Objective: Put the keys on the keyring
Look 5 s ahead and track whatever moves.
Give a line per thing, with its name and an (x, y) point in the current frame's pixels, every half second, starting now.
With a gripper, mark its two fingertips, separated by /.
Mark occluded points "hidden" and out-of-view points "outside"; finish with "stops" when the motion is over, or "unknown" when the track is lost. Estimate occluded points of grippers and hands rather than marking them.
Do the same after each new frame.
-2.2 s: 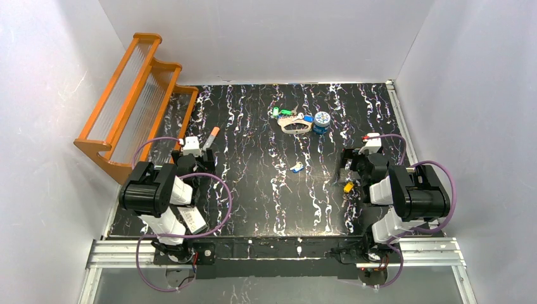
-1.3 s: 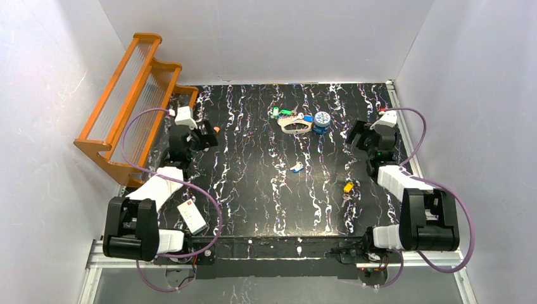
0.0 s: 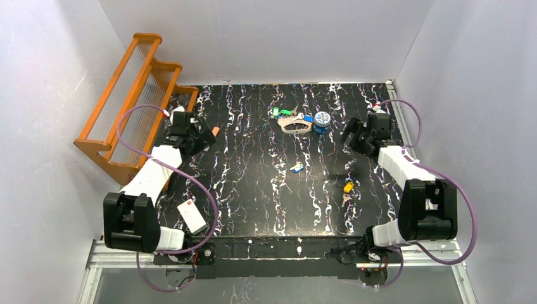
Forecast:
large metal keyring with coloured tagged keys: (293, 122) (293, 122) (293, 122) (291, 126) (281, 141) (269, 162) (270, 160) (270, 161) (267, 161) (262, 162) (259, 163)
robot's left gripper: (191, 152)/(212, 140) (220, 157)/(240, 146) (223, 158)/(242, 146) (223, 161)/(242, 148) (222, 162)/(241, 149) (225, 167)/(244, 154) (236, 172)/(254, 163) (249, 168)/(262, 162) (253, 181)/(264, 177) (239, 165)/(259, 160) (233, 157)/(253, 153)
robot's right gripper: (338, 139)/(357, 148) (285, 124)/(304, 123) (277, 128)/(296, 124) (271, 131)/(285, 128) (264, 156)/(271, 155) (260, 158)/(270, 157) (277, 153)/(288, 153) (278, 151)/(287, 151) (269, 153)/(278, 152) (272, 154)/(285, 153) (270, 154)/(282, 154)

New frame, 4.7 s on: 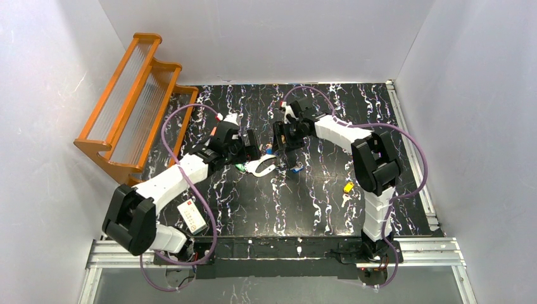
robot's left gripper: (239, 157)/(260, 153) (236, 161)/(256, 158) (248, 168)/(263, 165) (242, 165)/(259, 161) (233, 165)/(247, 157) (226, 166)/(240, 158) (220, 170)/(236, 163) stops
robot's right gripper: (272, 152)/(285, 151) (270, 157)/(281, 158) (270, 159)/(281, 159) (272, 158)/(284, 157) (262, 159)/(271, 158) (247, 156)/(252, 156) (247, 159)/(252, 158) stops

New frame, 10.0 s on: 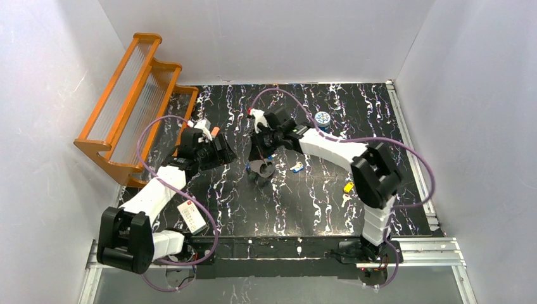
large metal keyring with coloured tagged keys: (261, 170) (244, 166) (252, 173) (256, 178) (261, 183) (264, 189) (267, 190) stops
robot's left gripper: (219, 161)/(236, 156) (229, 148)/(245, 146) (234, 143)/(248, 144) (238, 145)/(250, 148) (249, 153)/(260, 157) (257, 175)/(265, 174) (263, 183)/(267, 181) (266, 181)/(267, 180) (267, 181)/(268, 180) (261, 185)/(266, 182) (264, 187)/(268, 185)
robot's right gripper: (249, 159)/(249, 159) (246, 149)/(246, 149) (256, 159)/(256, 159) (261, 169)/(261, 169) (265, 177)/(265, 177) (267, 184)/(267, 184) (267, 184)/(267, 184) (267, 185)/(267, 185) (268, 187)/(268, 187) stops

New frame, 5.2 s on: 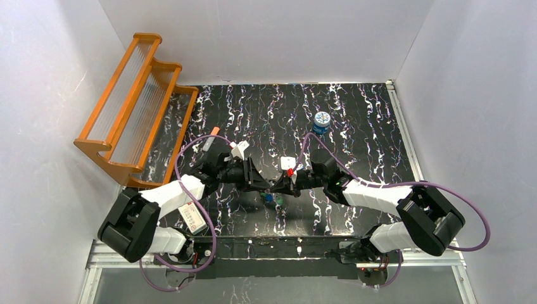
robot's left gripper: (267, 188)/(270, 186) (268, 188)/(269, 188) (266, 187)/(267, 186) (264, 187)/(265, 187) (264, 187)/(264, 187) (258, 186)/(264, 186) (245, 168)/(260, 171) (254, 167)/(265, 178) (262, 170)/(268, 181) (269, 174)/(271, 182) (271, 181)/(271, 182)
robot's right gripper: (269, 190)/(269, 190) (269, 190)/(269, 190) (268, 188)/(268, 188) (269, 188)/(269, 188) (270, 187)/(270, 187) (271, 187)/(271, 187) (271, 185)/(271, 185) (271, 181)/(271, 181) stops

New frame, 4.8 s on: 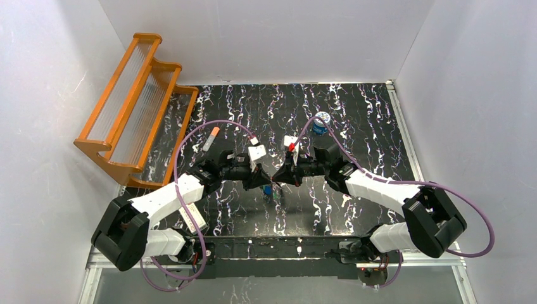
robot's left gripper: (271, 180)/(271, 182) (271, 181)/(271, 182) (270, 179)/(271, 180) (270, 183)/(270, 184) (270, 188)/(270, 189) (271, 190)/(271, 191) (270, 189)/(270, 190) (263, 182)/(266, 190) (262, 190)/(264, 197) (264, 194)/(266, 200) (267, 197)/(267, 198)
robot's right gripper: (271, 178)/(271, 178) (272, 178)/(275, 166) (280, 173)/(282, 163) (278, 179)/(278, 175) (276, 185)/(275, 181) (273, 188)/(272, 183) (270, 187)/(270, 187) (266, 188)/(266, 188) (267, 198)/(267, 198) stops

